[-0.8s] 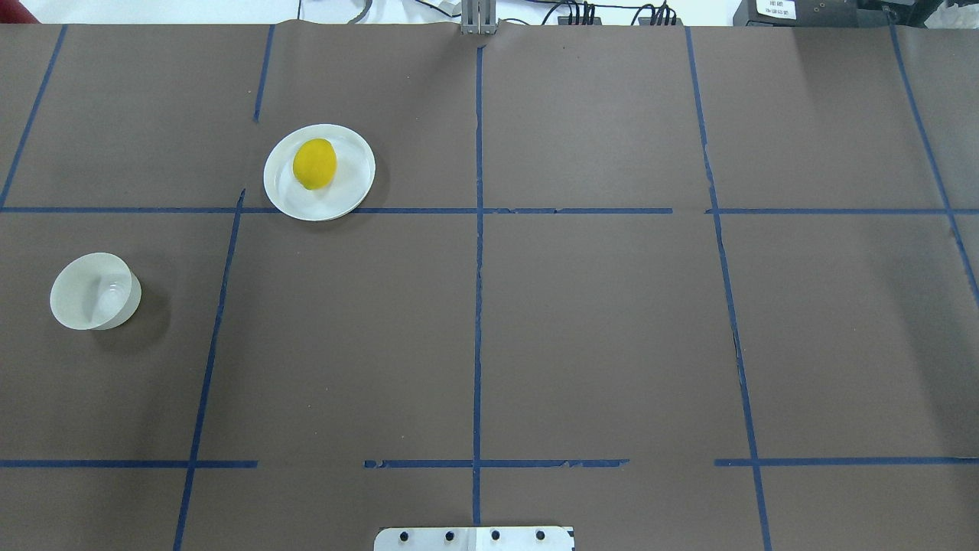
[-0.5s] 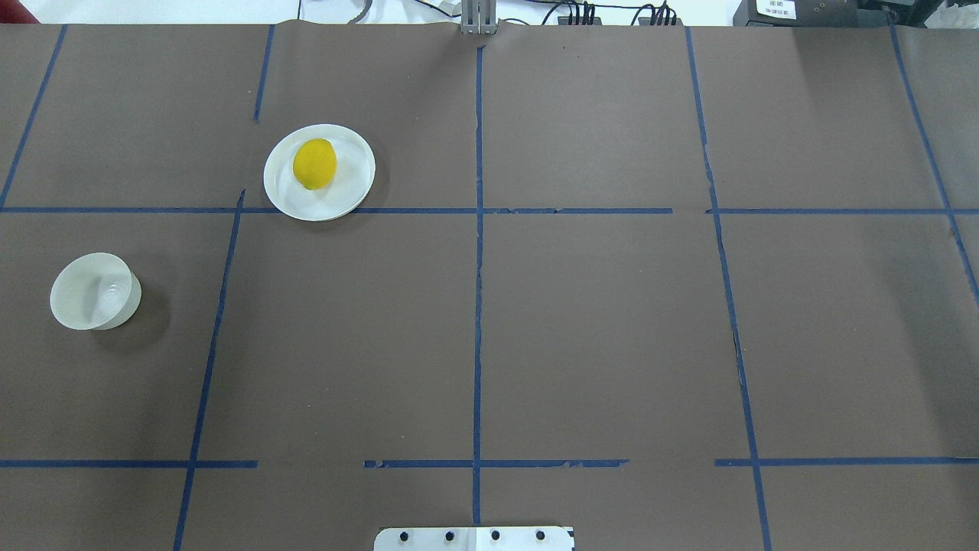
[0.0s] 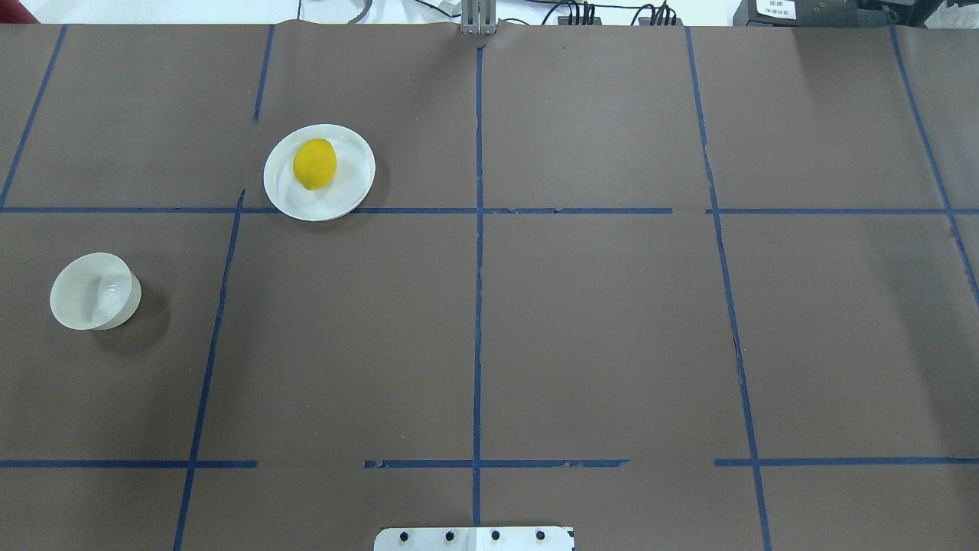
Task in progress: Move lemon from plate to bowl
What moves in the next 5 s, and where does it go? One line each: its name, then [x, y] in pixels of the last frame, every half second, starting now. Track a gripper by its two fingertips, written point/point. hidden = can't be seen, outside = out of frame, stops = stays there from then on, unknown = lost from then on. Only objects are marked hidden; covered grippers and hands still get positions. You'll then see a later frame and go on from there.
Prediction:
yellow lemon: [315, 164] [315, 164] [315, 164] [315, 164] [315, 164] [315, 164] [315, 164] [313, 160] [307, 153] [251, 162] [124, 236]
black robot gripper: outside outside [113, 180]/[55, 169] [240, 160]/[184, 150] [300, 150]/[247, 141] [330, 154]/[278, 147] [338, 165]/[288, 158] [336, 166]/[287, 159] [330, 160]/[282, 152] [276, 168]/[226, 158] [153, 244]/[98, 234]

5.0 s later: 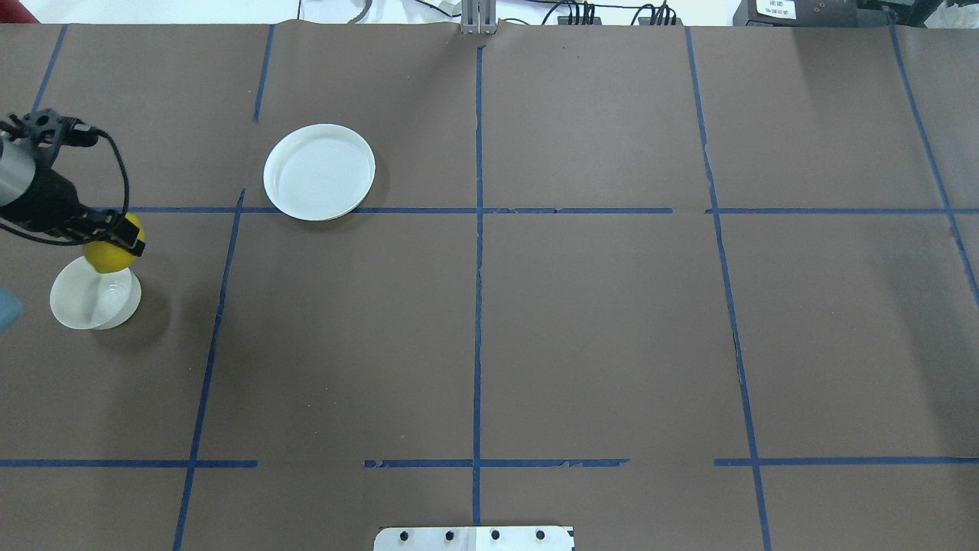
yellow lemon: [112, 245] [78, 274] [71, 295] [80, 299] stops
black robot gripper: [141, 253]/[86, 243] [107, 281]/[50, 271] [99, 290]/[38, 283] [82, 283]/[23, 276] [51, 274]/[0, 266] outside outside outside outside outside outside

